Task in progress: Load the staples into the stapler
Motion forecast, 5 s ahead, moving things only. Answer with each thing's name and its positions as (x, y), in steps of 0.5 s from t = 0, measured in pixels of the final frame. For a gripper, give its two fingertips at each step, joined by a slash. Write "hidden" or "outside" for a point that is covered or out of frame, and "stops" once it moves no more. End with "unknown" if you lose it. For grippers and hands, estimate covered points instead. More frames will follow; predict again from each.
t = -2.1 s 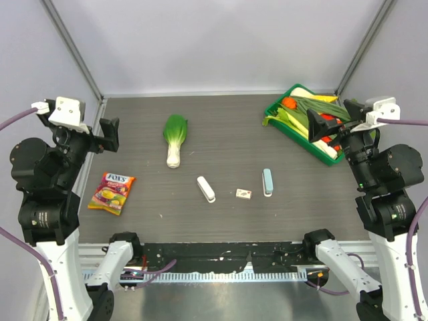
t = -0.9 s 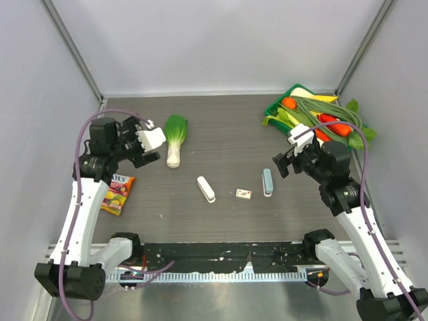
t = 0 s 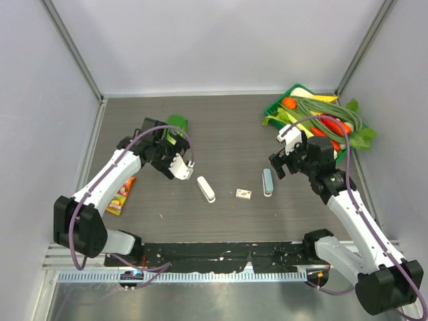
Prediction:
white stapler: (206, 189) (206, 189) hidden hidden hidden (211, 186) (213, 177) (214, 174) (214, 176) (213, 173) (208, 156)
robot's left gripper: (182, 140)/(171, 161) (206, 174)/(190, 192) (214, 183)/(198, 199) (213, 185)/(205, 195) (211, 189)/(207, 194) (215, 181)/(213, 188) (216, 167)/(217, 174) (214, 170)/(215, 177) (214, 172)/(215, 178) (213, 168)/(214, 175) (206, 145)/(209, 150)
robot's right gripper: (273, 163)/(292, 147) (276, 162)/(295, 147) (275, 162)/(294, 147) (275, 162)/(294, 147) (275, 162)/(294, 147) (267, 168)/(283, 150) (235, 179)/(240, 161) (226, 178)/(229, 160) (220, 184)/(221, 169) (220, 179)/(220, 178) (220, 166)/(221, 163)

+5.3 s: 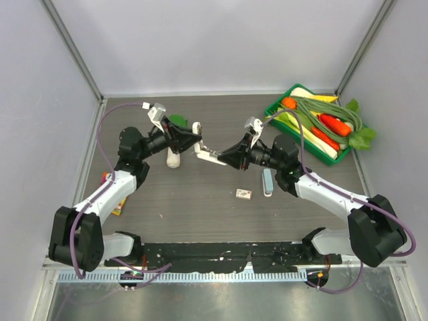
white stapler: (206, 148) (203, 149) (202, 154) (202, 157) (202, 160) (200, 150) (192, 145) (192, 146) (197, 154) stops
robot's left gripper: (197, 131)/(200, 135) (195, 131)/(197, 136) (197, 145)/(199, 150) (199, 153)/(201, 159) (199, 151)/(201, 157) (196, 137)/(199, 141) (192, 125)/(195, 128) (192, 127)/(195, 130) (198, 139)/(201, 143) stops
robot's right gripper: (219, 156)/(221, 153) (215, 152)/(218, 145) (214, 162)/(217, 152) (209, 160)/(212, 149) (208, 167)/(210, 160) (208, 164)/(211, 159) (197, 164)/(199, 160) (195, 163)/(198, 158) (196, 162)/(200, 154) (195, 163)/(198, 158) (195, 161)/(197, 157)

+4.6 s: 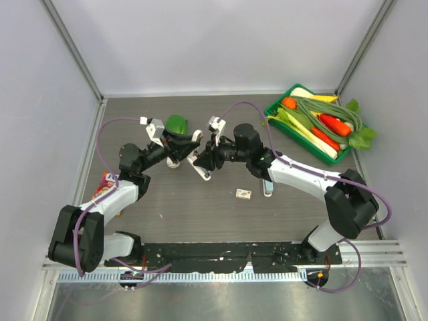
white stapler: (199, 157) (200, 156) (204, 153) (210, 163) (211, 176) stops
robot's left gripper: (196, 138)/(199, 142) (194, 135)/(200, 143) (183, 131)/(196, 145) (151, 127)/(169, 136) (128, 142)/(152, 149) (126, 144)/(150, 151) (126, 145)/(150, 151) (127, 145)/(150, 151) (164, 126)/(180, 146) (250, 150)/(242, 174) (273, 162)/(257, 178)
robot's right gripper: (195, 163)/(197, 158) (195, 161)/(198, 157) (200, 158)/(204, 155) (207, 169)/(212, 166) (208, 180)/(213, 178) (208, 183)/(213, 180) (206, 182)/(212, 179) (205, 178)/(216, 172) (259, 136)/(274, 129) (311, 143)/(330, 143) (323, 146)/(342, 148)

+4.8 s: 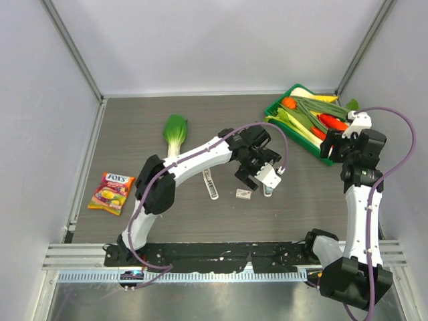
light blue stapler: (267, 182) (267, 182) hidden hidden hidden hidden hidden (235, 149) (234, 154) (232, 159) (228, 152)
robot's left gripper: (267, 162)/(252, 181) (275, 169)/(258, 181) (277, 178)/(261, 185) (272, 186)/(260, 190) (272, 182)/(262, 185) (271, 180)/(264, 183) (270, 170)/(265, 175) (237, 138)/(238, 147) (229, 153)/(231, 161) stops
robot's right gripper: (322, 145)/(340, 146) (323, 147)/(341, 148) (322, 147)/(339, 149) (322, 147)/(338, 149) (321, 147)/(337, 149) (321, 148)/(336, 149) (316, 148)/(330, 148) (300, 148)/(313, 141) (246, 161)/(249, 145) (236, 162)/(238, 151) (235, 162)/(236, 157)

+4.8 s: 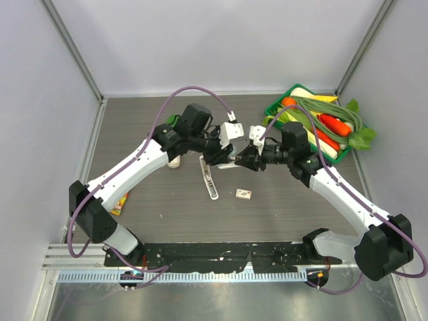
light blue stapler: (231, 159) (225, 146) (218, 134) (219, 140) (219, 149) (220, 152) (221, 151) (220, 149) (222, 147) (228, 146) (235, 145)
robot's left gripper: (228, 154)/(230, 162) (223, 147)/(226, 153) (217, 121)/(221, 126) (217, 127)/(220, 132) (218, 136)/(221, 141) (222, 137)/(224, 143) (222, 137)/(224, 143) (220, 133)/(223, 138) (219, 128)/(221, 133) (219, 125)/(224, 137) (213, 126)/(221, 140)
robot's right gripper: (236, 161)/(237, 156) (233, 159)/(234, 154) (228, 167)/(230, 161) (231, 171)/(232, 160) (234, 163)/(236, 150) (218, 152)/(220, 142) (216, 156)/(218, 150) (217, 155)/(218, 151) (218, 149)/(220, 145) (221, 150)/(223, 147) (231, 147)/(235, 144)

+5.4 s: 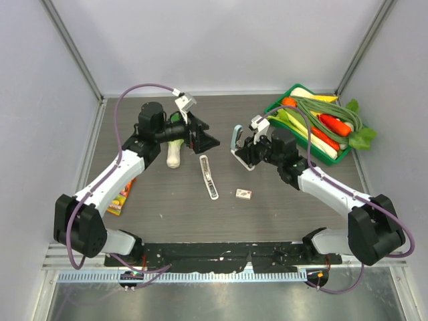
light blue stapler: (241, 150) (247, 154) (252, 160) (248, 166) (235, 175) (236, 177) (237, 174) (238, 167) (236, 160) stops
robot's left gripper: (210, 127)/(220, 142) (207, 129)/(219, 144) (201, 128)/(214, 144) (205, 130)/(216, 147) (225, 137)/(227, 157) (238, 155)/(237, 171) (241, 163)/(241, 168) (238, 150)/(239, 156) (228, 138)/(229, 142) (222, 132)/(223, 135) (225, 137)/(226, 141)
robot's right gripper: (236, 152)/(240, 149) (246, 159)/(250, 157) (250, 158)/(255, 156) (241, 163)/(245, 160) (229, 178)/(230, 174) (229, 181)/(229, 177) (229, 181)/(230, 176) (233, 172)/(235, 168) (234, 163)/(236, 159) (235, 158)/(237, 153) (234, 163)/(235, 159)

